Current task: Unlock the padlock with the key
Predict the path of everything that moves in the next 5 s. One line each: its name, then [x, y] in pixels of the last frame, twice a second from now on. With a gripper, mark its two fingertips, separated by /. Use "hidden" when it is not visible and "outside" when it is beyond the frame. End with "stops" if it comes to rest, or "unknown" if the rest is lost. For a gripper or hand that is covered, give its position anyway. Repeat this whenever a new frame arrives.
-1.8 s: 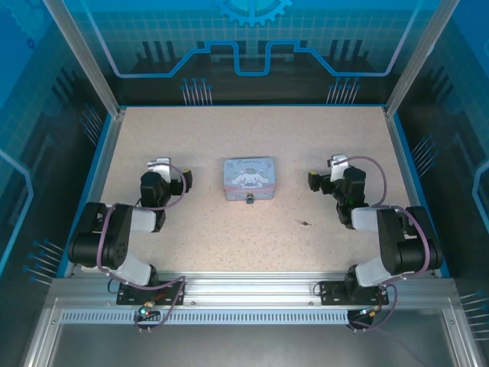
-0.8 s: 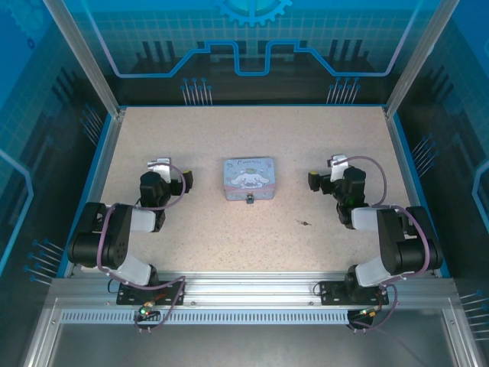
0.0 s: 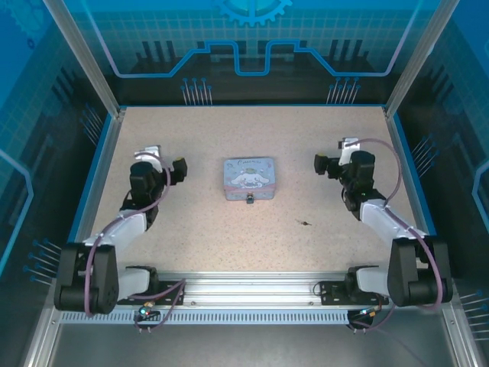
robot's left gripper: [153, 162]/[179, 160] [185, 177]/[208, 168] [210, 200]/[232, 191] [214, 198]/[235, 189] [216, 199]/[237, 190] [217, 199]/[238, 190] [218, 201]/[239, 192] [218, 201]/[239, 191] [223, 195]/[244, 188] [235, 192]/[251, 182] [234, 193]/[251, 183]
robot's right gripper: [321, 155]/[347, 155] [309, 177]/[327, 185] [290, 201]/[308, 208] [282, 222]/[301, 225] [288, 227]/[306, 227] [293, 228]/[302, 227] [292, 231]/[301, 230] [295, 228]/[296, 228] [285, 218]/[285, 218] [274, 207]/[275, 207] [272, 221]/[287, 219]

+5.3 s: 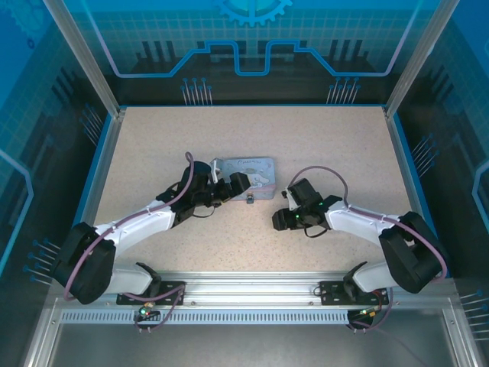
robot's right gripper: [276, 223]/[289, 221] [276, 227]/[289, 225] [275, 227]/[289, 225] [269, 224]/[282, 222] [262, 219]/[275, 217] [274, 224]/[286, 223] [275, 224]/[285, 224] [276, 224]/[279, 224] [280, 227]/[280, 227] [275, 226]/[275, 226] [270, 226]/[270, 226]

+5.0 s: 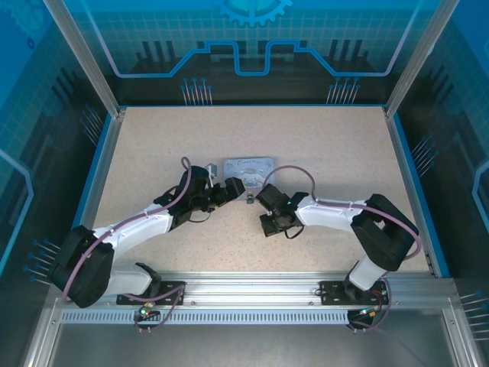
robot's left gripper: [225, 198]/[243, 188] [224, 198]/[242, 187] [224, 198]/[242, 187] [224, 198]/[242, 187] [224, 198]/[242, 187] [232, 198]/[248, 186] [250, 202]/[260, 188] [253, 204]/[260, 190] [229, 190]/[248, 179] [225, 194]/[246, 185] [225, 194]/[246, 185]
robot's right gripper: [270, 226]/[270, 226] [260, 227]/[269, 224] [261, 228]/[270, 225] [265, 227]/[267, 226] [266, 222]/[266, 222] [275, 204]/[275, 204] [272, 203]/[272, 203] [271, 215]/[271, 215] [272, 225]/[284, 224] [279, 232]/[290, 229] [279, 232]/[287, 230]

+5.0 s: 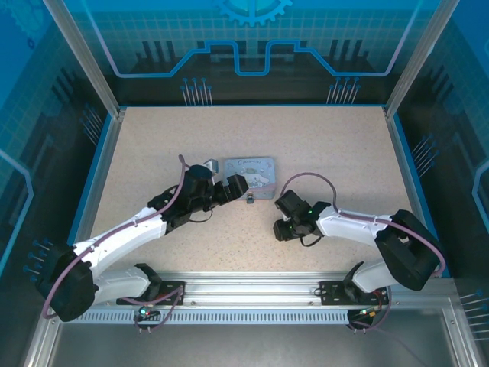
small metal keys on ring: hidden hidden hidden hidden hidden hidden [267, 213] [265, 211] [265, 210] [264, 208] [263, 203]
robot's left gripper: [225, 194]/[246, 185] [226, 193]/[246, 184] [226, 193]/[246, 184] [226, 193]/[246, 184] [226, 193]/[246, 184] [227, 194]/[247, 185] [243, 199]/[253, 193] [257, 202]/[262, 198] [260, 203]/[264, 201] [264, 202]/[264, 202] [263, 196]/[263, 196]
robot's right gripper: [279, 232]/[287, 230] [280, 234]/[286, 231] [280, 234]/[286, 232] [282, 234]/[284, 233] [283, 234]/[283, 234] [279, 227]/[279, 227] [270, 214]/[271, 214] [267, 210]/[268, 210] [268, 209]/[268, 209] [267, 209]/[268, 209] [273, 195]/[286, 199]

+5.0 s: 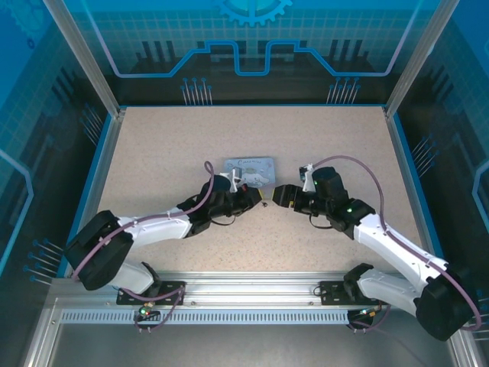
small metal keys on ring: [263, 203] [263, 186] [262, 180] [261, 178] [260, 177] [260, 178] [260, 179] [259, 179] hidden hidden hidden
robot's left gripper: [263, 196]/[263, 196] [259, 177]/[259, 177] [259, 171]/[259, 171] [258, 169]/[258, 169] [258, 170]/[258, 170] [258, 171]/[258, 171] [258, 171]/[258, 171] [257, 174]/[257, 174] [243, 177]/[252, 164] [222, 189]/[242, 180] [232, 208]/[254, 210]
robot's right gripper: [273, 194]/[286, 199] [270, 177]/[275, 182] [266, 172]/[269, 176] [263, 173]/[265, 176] [263, 174]/[265, 176] [263, 179]/[265, 181] [263, 180]/[263, 180] [264, 181]/[264, 181] [267, 180]/[267, 180] [279, 174]/[279, 174] [272, 158]/[272, 159]

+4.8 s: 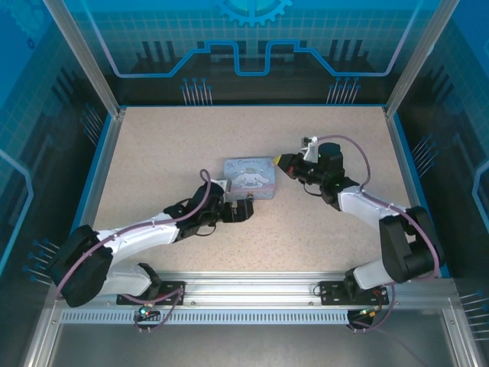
blue and pink cartoon tin box: [249, 179] [249, 179] [250, 177] [253, 173] [255, 171] stops
small blue padlock: [250, 199] [250, 199] [251, 197] [253, 193] [254, 190] [256, 190] stops
robot's left gripper: [228, 208]/[250, 207] [236, 208]/[257, 213] [242, 199]/[263, 206] [250, 195]/[270, 202] [254, 193]/[273, 195] [255, 192]/[272, 194] [259, 193]/[274, 194] [258, 193]/[269, 192] [262, 196]/[272, 195] [262, 194]/[270, 192] [262, 193]/[268, 191]
robot's right gripper: [275, 161]/[276, 161] [268, 160]/[268, 160] [262, 158]/[262, 158] [261, 159]/[261, 160] [261, 160]/[261, 160] stops

